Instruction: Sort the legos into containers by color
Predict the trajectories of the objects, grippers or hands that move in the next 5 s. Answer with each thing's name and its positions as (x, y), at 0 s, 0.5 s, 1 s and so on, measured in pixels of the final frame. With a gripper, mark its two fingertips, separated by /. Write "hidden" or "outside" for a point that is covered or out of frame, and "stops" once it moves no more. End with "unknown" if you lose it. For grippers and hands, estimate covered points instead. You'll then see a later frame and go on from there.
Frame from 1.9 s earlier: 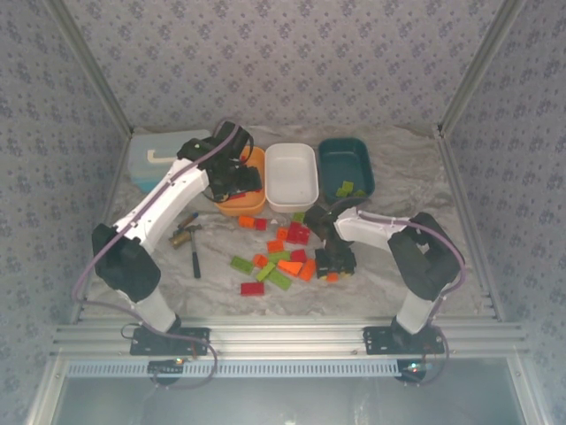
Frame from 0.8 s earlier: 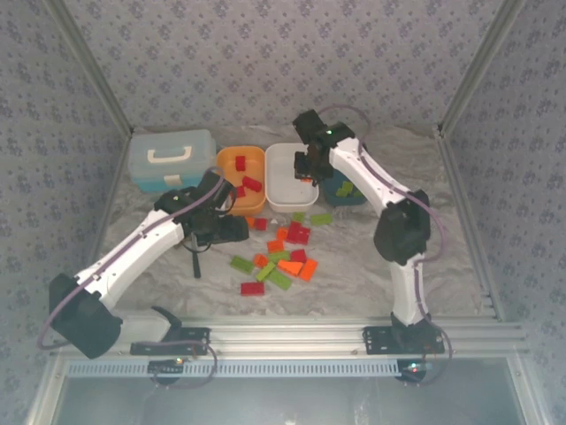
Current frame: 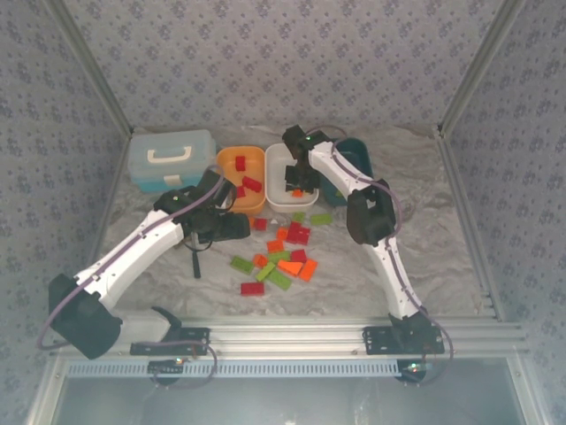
green lego brick: (242, 265) (242, 265) (242, 265) (242, 265) (242, 265) (254, 246) (271, 217) (287, 189) (338, 177) hidden hidden
robot's left gripper: (218, 236)/(243, 232) (217, 235)/(242, 230) (208, 240)/(231, 228) (218, 253)/(236, 236) (233, 269)/(246, 253) (234, 276)/(245, 260) (238, 272)/(243, 263) (282, 192)/(290, 185) (335, 174)/(343, 170) (334, 181)/(348, 174) (313, 174)/(330, 166)
robot's right gripper: (293, 191)/(302, 193) (288, 190)/(302, 192) (288, 193)/(303, 194) (305, 213)/(320, 213) (310, 232)/(325, 230) (317, 230)/(332, 229) (322, 227)/(338, 226) (351, 209)/(367, 213) (366, 212)/(381, 218) (368, 216)/(384, 222) (332, 231)/(348, 230)

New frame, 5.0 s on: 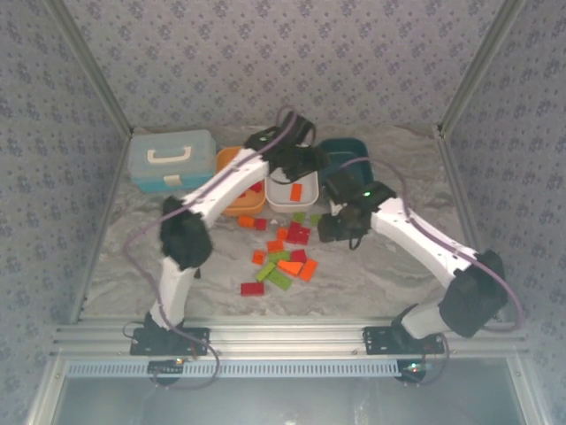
small red lego brick: (298, 256) (298, 256) (299, 256) (299, 257) (300, 248) (301, 235) (272, 211) (247, 194) (247, 201) stops
robot's left gripper: (305, 174)/(322, 166) (213, 243)/(231, 230) (205, 255)/(223, 242) (208, 256)/(226, 242) (210, 254)/(228, 241) (211, 255)/(229, 242) (209, 256)/(228, 243) (210, 254)/(229, 243) (212, 252)/(231, 242) (219, 254)/(239, 246) (225, 258)/(246, 253)
robot's right gripper: (326, 236)/(343, 233) (295, 253)/(314, 249) (291, 256)/(307, 252) (291, 256)/(305, 253) (296, 253)/(307, 251) (297, 237)/(308, 236) (253, 185)/(263, 186) (241, 190)/(253, 192) (241, 188)/(258, 190) (298, 233)/(317, 231) (311, 259)/(332, 264)

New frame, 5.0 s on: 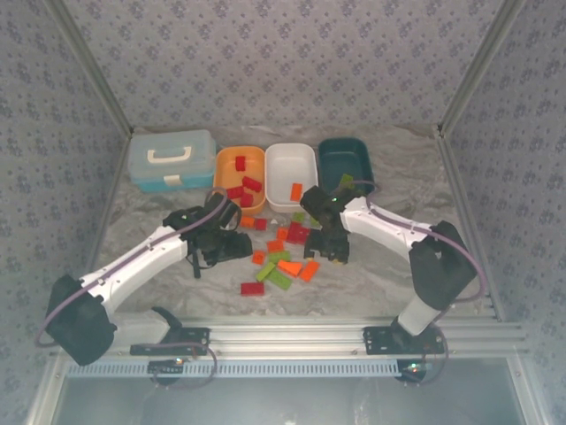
orange lego brick: (309, 271) (309, 271) (310, 271) (311, 272) (304, 243) (293, 198) (292, 197) (288, 197) stops
red lego brick: (252, 289) (252, 289) (252, 289) (252, 289) (252, 289) (252, 289) (252, 289) hidden (252, 288) (253, 287) (250, 271)
robot's left gripper: (225, 258)/(246, 253) (225, 262)/(246, 258) (222, 265)/(242, 260) (231, 273)/(251, 269) (229, 263)/(247, 253) (227, 249)/(249, 239) (224, 264)/(248, 261) (232, 285)/(260, 286) (242, 287)/(270, 289) (243, 285)/(261, 287) (241, 284)/(248, 285)
robot's right gripper: (312, 259)/(333, 262) (306, 264)/(325, 274) (303, 264)/(319, 275) (310, 268)/(318, 274) (305, 242)/(313, 246) (292, 187)/(300, 191) (288, 186)/(303, 192) (286, 186)/(310, 191) (310, 204)/(336, 210) stops

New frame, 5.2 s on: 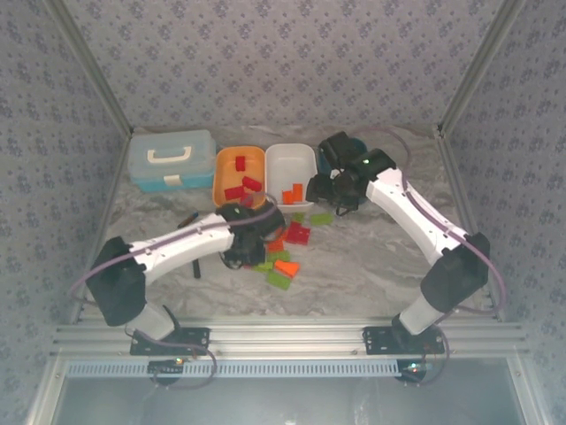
red lego brick: (248, 261) (243, 213) (241, 185) (240, 184) hidden (228, 180) stops
green lego brick: (262, 266) (262, 266) (262, 266) (262, 266) (262, 266) (262, 266) (264, 269) (266, 264) (291, 234) (341, 186) (340, 182)
robot's left gripper: (241, 261)/(248, 261) (235, 193)/(242, 192) (234, 181)/(242, 180) (226, 185)/(246, 183) (214, 191)/(237, 185) (179, 245)/(202, 232) (172, 255)/(195, 240) (172, 255)/(195, 239) (182, 259)/(206, 246) (218, 249)/(242, 244) (229, 247)/(253, 244)
robot's right gripper: (314, 198)/(339, 204) (316, 201)/(339, 207) (319, 227)/(342, 229) (323, 229)/(344, 232) (287, 248)/(308, 243) (259, 267)/(273, 255) (258, 273)/(268, 261) (258, 270)/(263, 264) (278, 218)/(285, 215) (341, 177)/(348, 178) (334, 171)/(341, 173)

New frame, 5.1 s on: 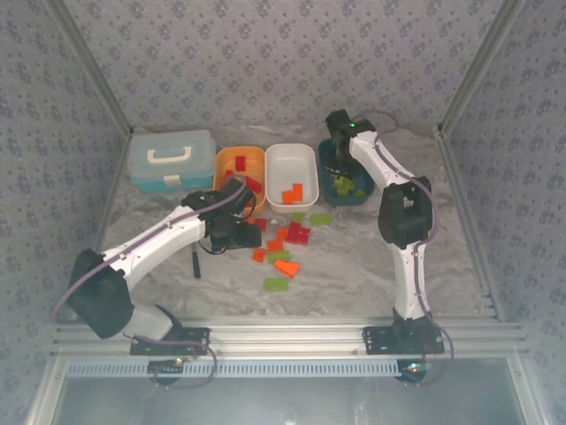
green lego brick: (347, 182) (347, 181) (346, 177) (347, 170) (347, 167) (347, 168) hidden hidden hidden hidden (347, 168)
green lego brick: (340, 182) (351, 186) (344, 184) (334, 183) stops
small orange lego brick: (259, 255) (259, 255) (259, 255) (259, 255) (259, 255) (259, 255) (259, 255) (258, 241) (258, 183) (277, 186) (284, 188)
robot's left gripper: (229, 247)/(253, 244) (229, 247)/(253, 244) (230, 245)/(254, 242) (229, 245)/(254, 241) (230, 244)/(255, 242) (238, 250)/(262, 254) (251, 251)/(266, 255) (252, 250)/(261, 253) (266, 168)/(276, 168) (275, 182)/(285, 182) (274, 186)/(292, 184)
robot's right gripper: (337, 174)/(344, 176) (360, 185)/(368, 187) (345, 176)/(353, 179) (343, 167)/(351, 170) (341, 166)/(350, 172) (332, 152)/(348, 159) (336, 179)/(355, 185) (336, 178)/(355, 183) (328, 208)/(347, 210) (331, 211)/(350, 213) (318, 237)/(337, 233)

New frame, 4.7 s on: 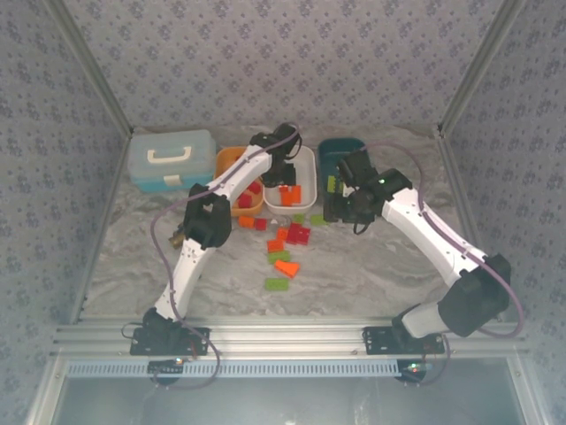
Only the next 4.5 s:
orange wedge-shaped lego: (287, 268) (287, 268) (287, 268) (288, 269) (289, 246) (287, 207) (287, 176) (290, 177) (293, 178) (295, 179)
robot's left gripper: (275, 185)/(287, 184) (274, 179)/(294, 177) (237, 162)/(258, 153) (205, 221)/(228, 211) (209, 243)/(232, 239) (231, 256)/(253, 263) (238, 259)/(258, 269) (250, 266)/(268, 280) (266, 268)/(289, 289) (266, 271)/(281, 293)
robot's right gripper: (329, 217)/(349, 218) (306, 253)/(324, 245) (285, 268)/(299, 256) (280, 274)/(291, 264) (284, 270)/(290, 265) (291, 195)/(299, 194) (287, 170)/(295, 171) (291, 175)/(302, 177) (289, 160)/(305, 163) (317, 176)/(335, 180)

